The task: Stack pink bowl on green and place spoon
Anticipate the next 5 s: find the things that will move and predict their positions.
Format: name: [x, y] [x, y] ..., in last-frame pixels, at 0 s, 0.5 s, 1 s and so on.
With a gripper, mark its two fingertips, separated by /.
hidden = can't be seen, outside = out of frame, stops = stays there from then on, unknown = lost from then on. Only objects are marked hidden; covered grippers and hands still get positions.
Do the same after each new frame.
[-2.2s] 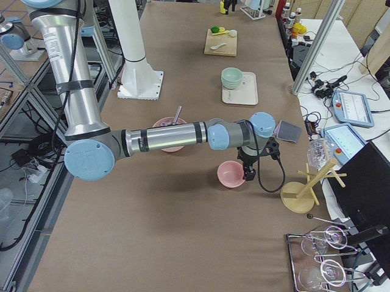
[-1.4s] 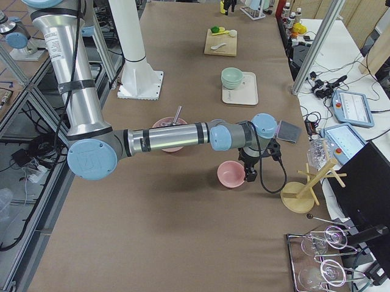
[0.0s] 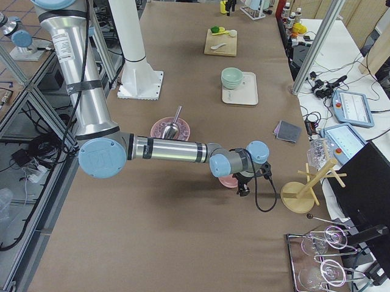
small pink bowl: [232, 174] [234, 157] [236, 139] [239, 122] [239, 99] [238, 75] [236, 69] [233, 72] stops
robot's left gripper: [231, 14]/[227, 18] [232, 15]/[228, 19] [230, 22]/[228, 26] [230, 38]/[231, 43] [227, 44]/[230, 49] [226, 44]/[229, 49] [225, 44]/[228, 49] [225, 44]/[229, 49] [223, 44]/[227, 49] [219, 46]/[224, 50] [219, 48]/[220, 49]
robot's right gripper: [234, 177]/[239, 193] [231, 183]/[233, 189] [235, 176]/[235, 177] [243, 134]/[244, 135] [240, 95]/[240, 96] [236, 77]/[235, 78] [235, 74]/[235, 75] [231, 75]/[231, 76] [228, 75]/[227, 76] [230, 68]/[225, 77] [232, 66]/[225, 78]

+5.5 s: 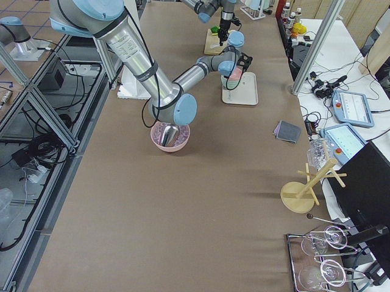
white spoon: [217, 46] [222, 51] [228, 57] [233, 63] [235, 67] [237, 71] stops
robot's left gripper: [219, 48]/[220, 48] [226, 50]/[227, 50] [233, 58]/[233, 58] [236, 66]/[236, 66] [235, 63]/[237, 65] [232, 39]/[232, 44] [228, 15]/[226, 19] [220, 6]/[218, 11] stops
robot's right gripper: [234, 67]/[228, 78] [242, 82]/[235, 94] [246, 110]/[241, 126] [244, 132]/[242, 149] [244, 135]/[242, 153] [245, 146]/[244, 164] [245, 161]/[248, 180] [244, 166]/[247, 185] stops

